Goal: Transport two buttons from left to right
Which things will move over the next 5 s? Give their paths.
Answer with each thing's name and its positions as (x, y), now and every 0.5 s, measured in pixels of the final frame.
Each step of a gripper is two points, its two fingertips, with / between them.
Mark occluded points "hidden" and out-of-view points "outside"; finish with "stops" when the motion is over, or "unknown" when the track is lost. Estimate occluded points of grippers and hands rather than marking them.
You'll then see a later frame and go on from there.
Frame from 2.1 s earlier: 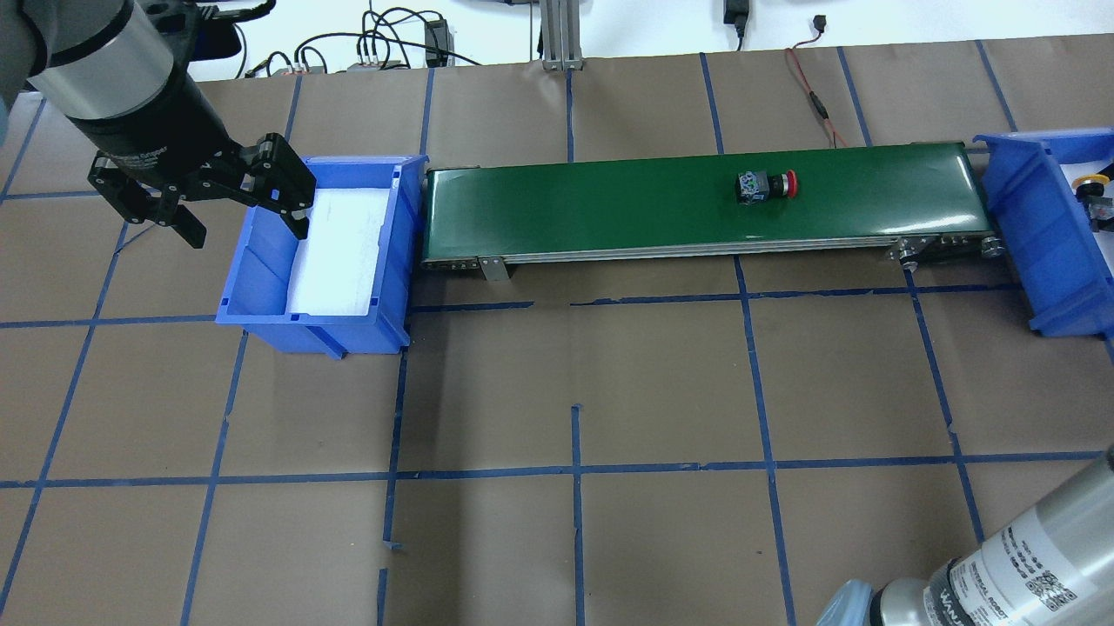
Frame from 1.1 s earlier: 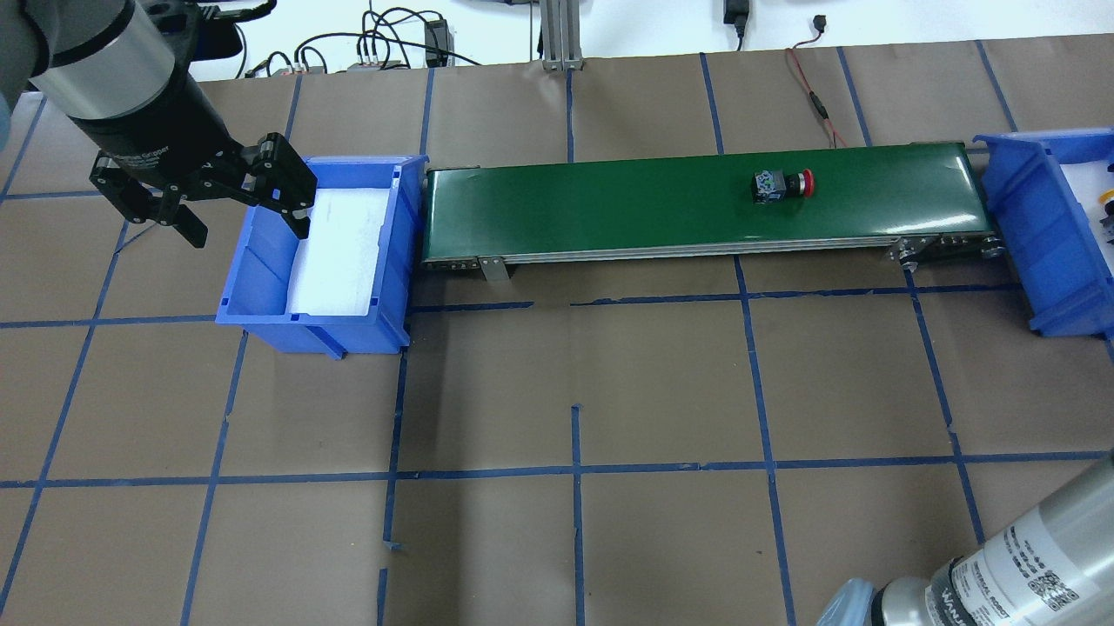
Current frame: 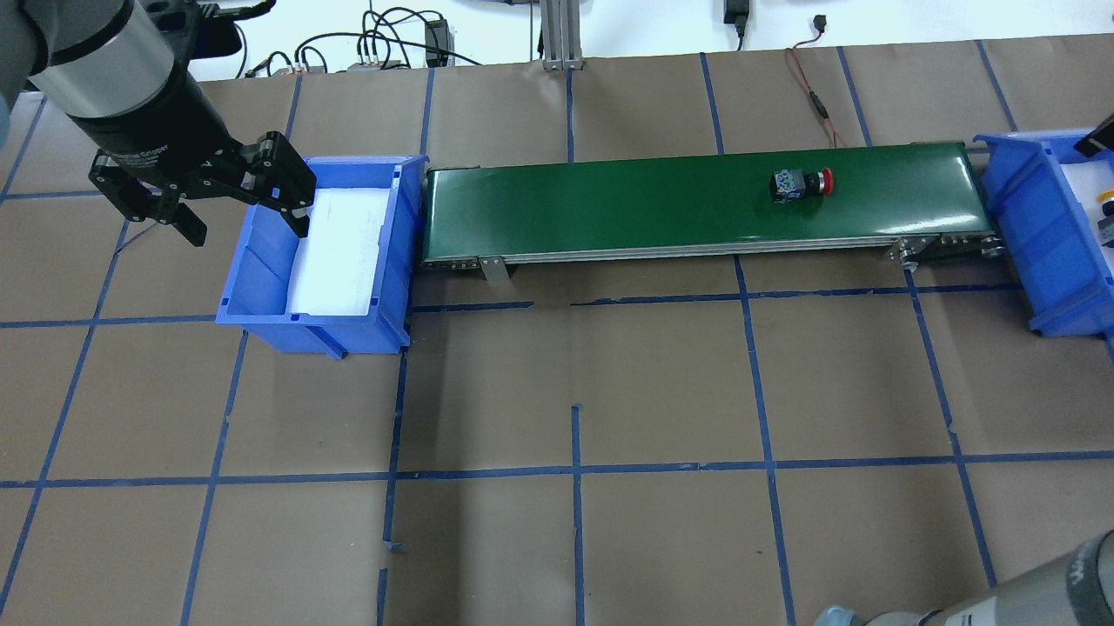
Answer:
red push button: (802, 183) (809, 183) (815, 183) (826, 183) (834, 183) (842, 183) (850, 183) (858, 182) (868, 181) (882, 182) (894, 181)
robot's right gripper: (1086, 147)/outside (934, 162)/(991, 128) (894, 177)/(939, 136) (897, 164)/(916, 107) (865, 160)/(878, 105) (856, 179)/(870, 128) (854, 195)/(869, 146) (857, 196)/(870, 152) (863, 196)/(872, 165) (889, 177)/(892, 167) (912, 149)/(914, 142)

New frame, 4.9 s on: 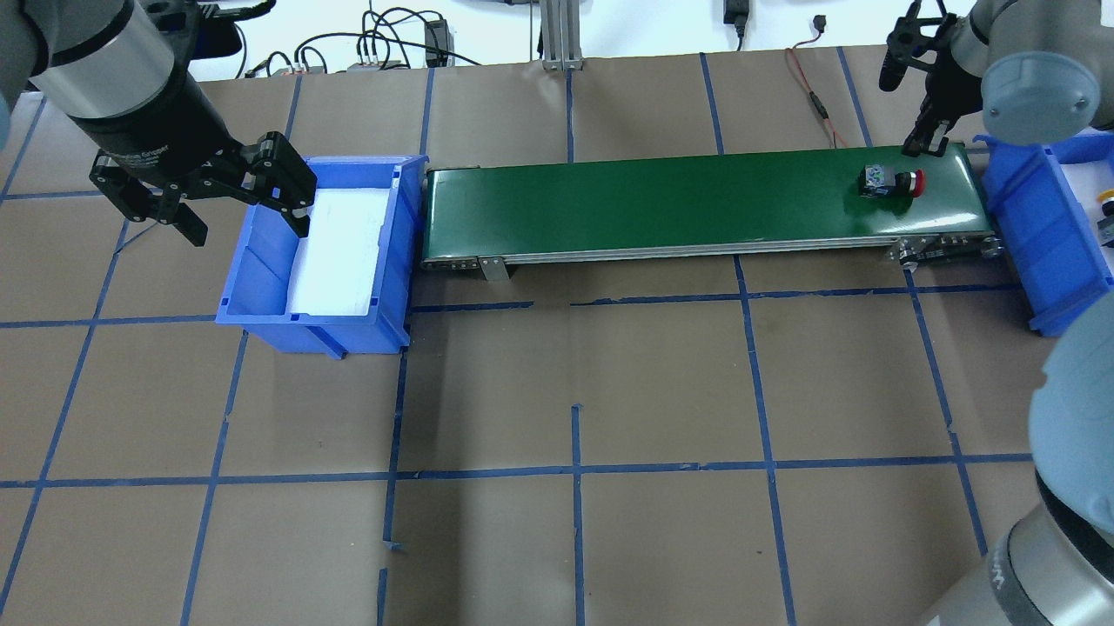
red push button: (891, 181) (902, 181) (908, 179) (918, 179) (929, 179) (939, 178) (952, 177) (1009, 147) (1101, 120) hidden hidden
robot's right gripper: (910, 153)/(912, 145) (898, 153)/(904, 132) (927, 180)/(939, 131) (928, 190)/(940, 140) (926, 196)/(937, 147) (946, 206)/(956, 163) (974, 195)/(980, 173) (1013, 163)/(1020, 140) outside outside outside

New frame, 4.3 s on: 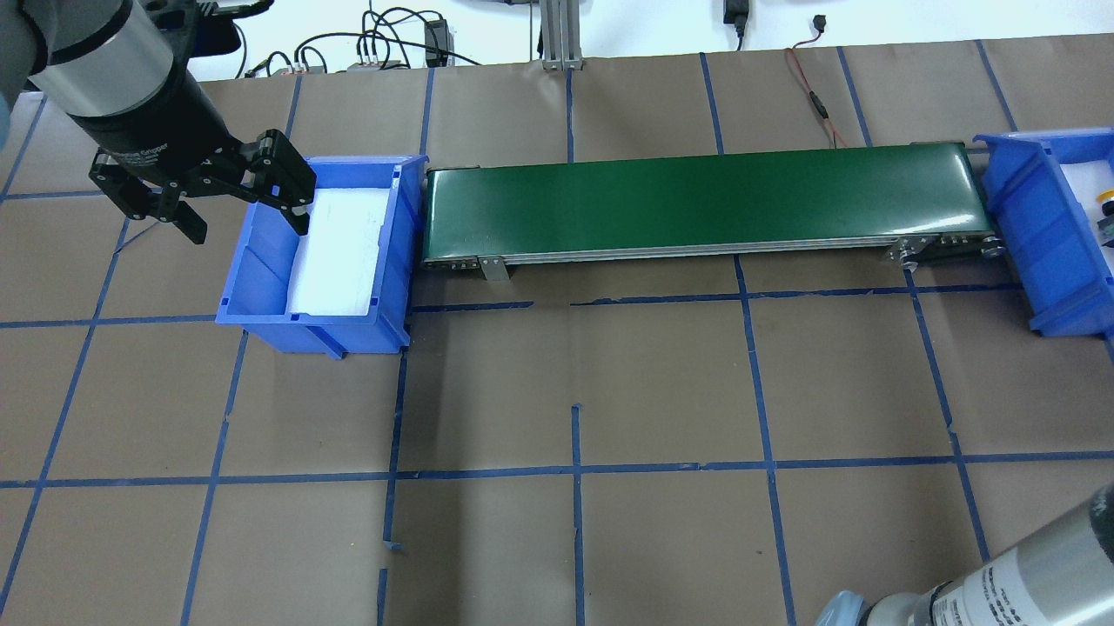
robot's right gripper: outside outside outside outside (1104, 200)/(1105, 178) (1094, 194)/(1097, 167) (1105, 179)/(1112, 125) outside (1106, 187)/outside (1003, 165)/(1069, 136) (903, 135)/(982, 106)

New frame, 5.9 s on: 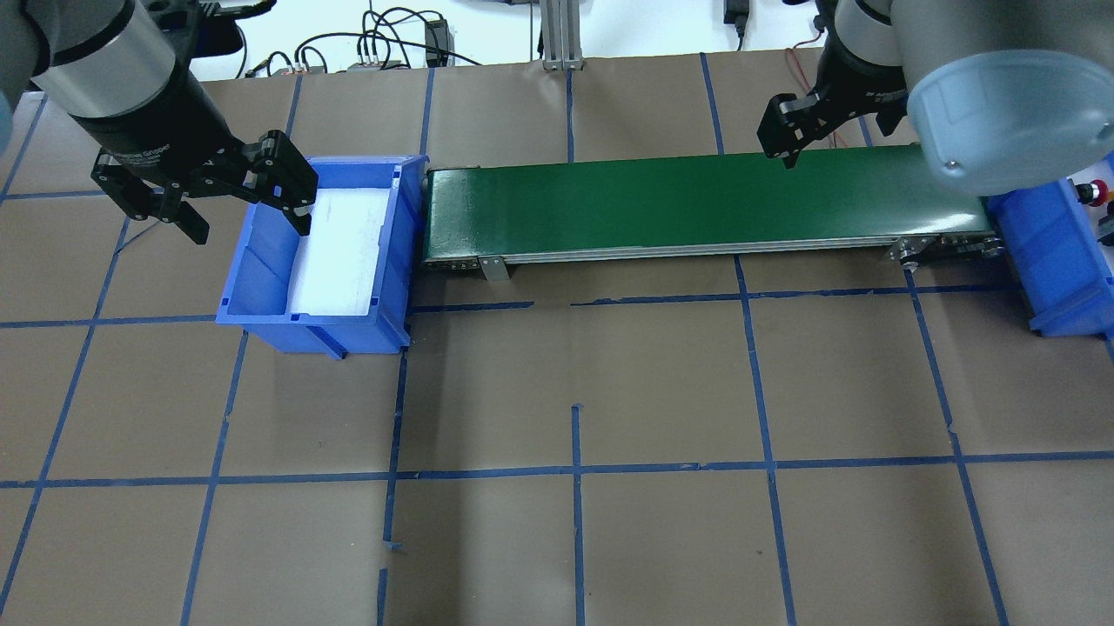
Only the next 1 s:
robot's right gripper: (788, 159)/(877, 130) (755, 166)/(842, 147) (749, 166)/(836, 148)

